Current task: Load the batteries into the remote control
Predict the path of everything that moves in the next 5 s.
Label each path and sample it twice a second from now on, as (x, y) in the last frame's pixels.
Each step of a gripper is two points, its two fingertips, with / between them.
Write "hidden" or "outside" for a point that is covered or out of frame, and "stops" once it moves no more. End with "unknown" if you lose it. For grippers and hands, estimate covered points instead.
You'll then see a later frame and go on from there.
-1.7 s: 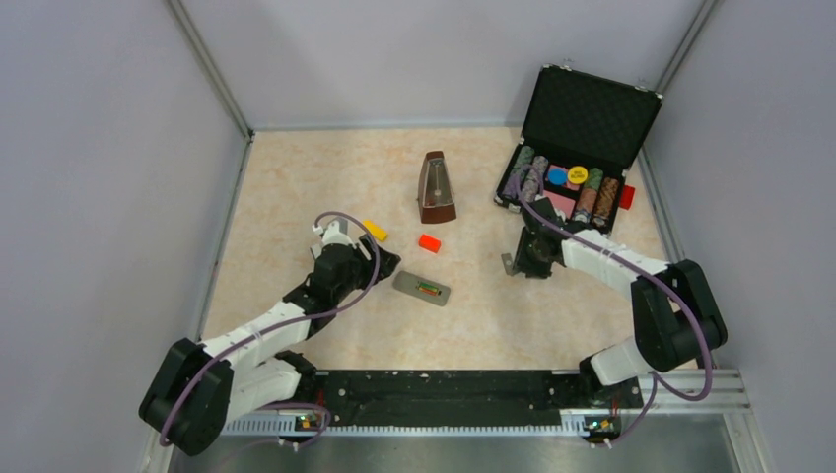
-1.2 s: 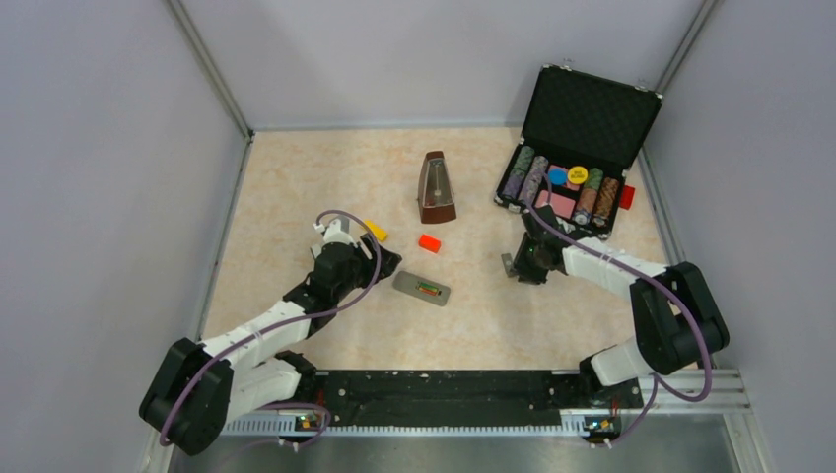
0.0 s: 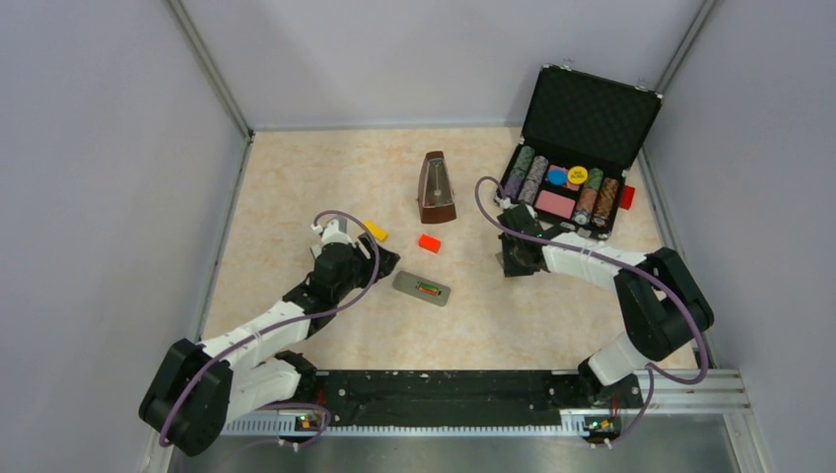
small grey battery cover: (503, 261) (500, 261) (485, 255) (472, 255) (465, 252) (458, 248) (455, 242) (455, 243) (451, 247) (450, 256) (447, 273)
robot's left gripper: (379, 264)/(397, 255) (382, 263)/(400, 254) (419, 250)/(435, 244) (453, 249)/(468, 245) (465, 245)/(466, 244) (457, 237)/(457, 237) (448, 234)/(448, 234) (445, 241)/(445, 241) (438, 252)/(446, 238) (390, 243)/(410, 222) (378, 261)/(399, 251)
robot's right gripper: (509, 272)/(513, 272) (510, 271)/(511, 271) (495, 267)/(496, 267) (476, 262)/(477, 262) (472, 261)/(473, 261) (467, 245)/(479, 240) (448, 262)/(455, 242) (446, 247)/(450, 236) (447, 242)/(448, 240) (446, 259)/(447, 257) (448, 281)/(449, 281)

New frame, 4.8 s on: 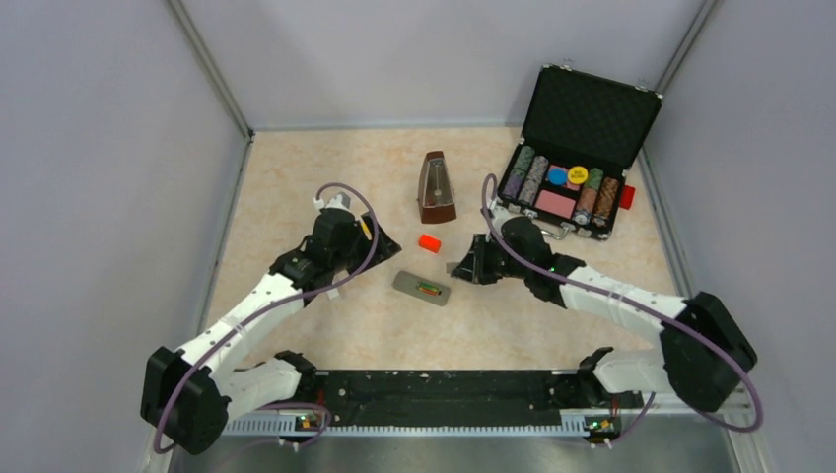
small grey battery cover: (456, 268) (430, 283) stops
robot's left gripper: (376, 259)/(398, 247) (387, 266)/(396, 261) (396, 271)/(404, 267) (400, 274)/(407, 271) (404, 275)/(409, 272) stops
robot's right gripper: (452, 273)/(454, 272) (424, 286)/(426, 287) stops

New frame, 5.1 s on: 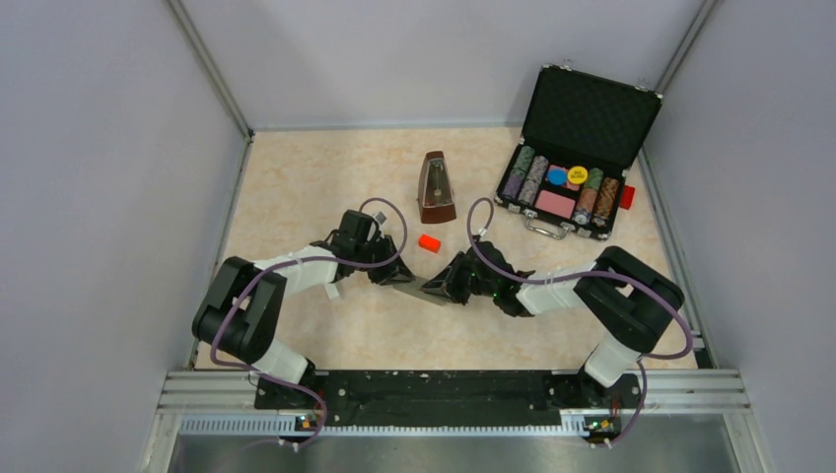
small grey battery cover: (427, 289) (427, 289) (427, 289) (427, 289) (426, 289) (426, 289) (427, 289) (427, 289) (428, 290) (432, 298) (440, 315)
robot's right gripper: (423, 288)/(424, 289) (421, 288)/(422, 290) (421, 291)/(425, 294) (420, 293)/(429, 300) (428, 290)/(435, 295) (430, 289)/(437, 295) (436, 286)/(443, 291) (435, 283)/(438, 286) (435, 282)/(441, 285) (437, 278)/(443, 282) (450, 290)/(458, 292)

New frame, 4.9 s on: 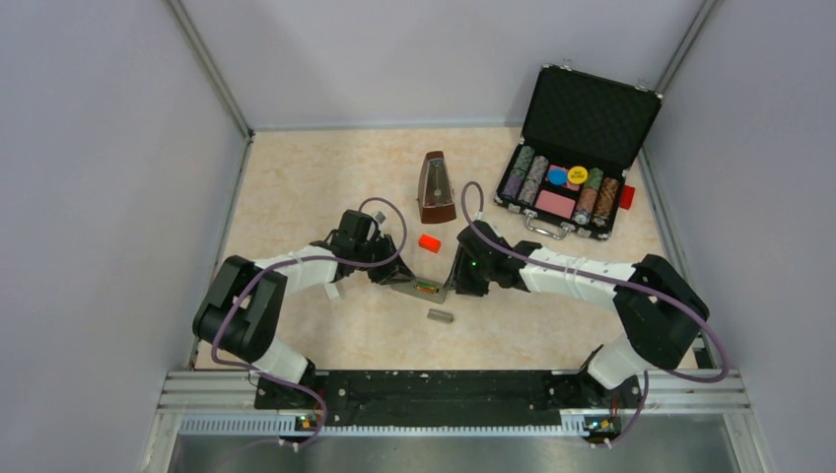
robot's left gripper: (410, 278)/(414, 276) (405, 274)/(414, 269) (405, 268)/(415, 264) (404, 269)/(414, 264) (403, 269)/(412, 265) (401, 269)/(411, 265) (400, 268)/(409, 264) (400, 293)/(409, 289) (408, 298)/(415, 294) (407, 297)/(414, 293) (397, 281)/(405, 277)
robot's right gripper: (446, 286)/(456, 289) (447, 305)/(457, 307) (447, 315)/(457, 317) (447, 316)/(450, 317) (450, 314)/(450, 314) (448, 305)/(448, 305) (447, 302)/(449, 303) (442, 307)/(450, 311) (442, 311)/(446, 313) stops

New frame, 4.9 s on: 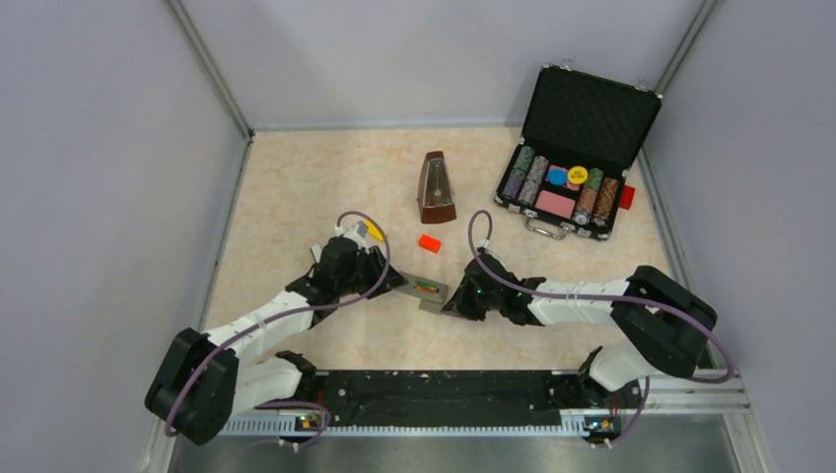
small grey battery cover: (431, 307) (428, 302) (426, 296) (427, 290) stops
robot's right gripper: (443, 309)/(443, 309) (440, 304)/(440, 304) (438, 298)/(438, 298) (440, 291)/(440, 291) stops

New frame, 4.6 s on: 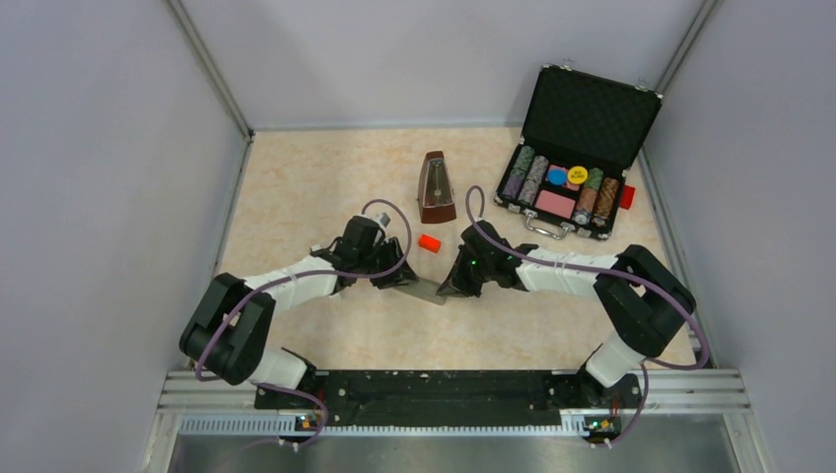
robot's left gripper: (408, 281)/(417, 278) (410, 281)/(420, 278) (412, 280)/(420, 278) (411, 280)/(422, 277) (411, 280)/(426, 276) (411, 279)/(425, 276) (411, 279)/(425, 276) (412, 275)/(423, 272) (425, 273)/(429, 272) (424, 282)/(427, 281) (426, 284)/(428, 283)

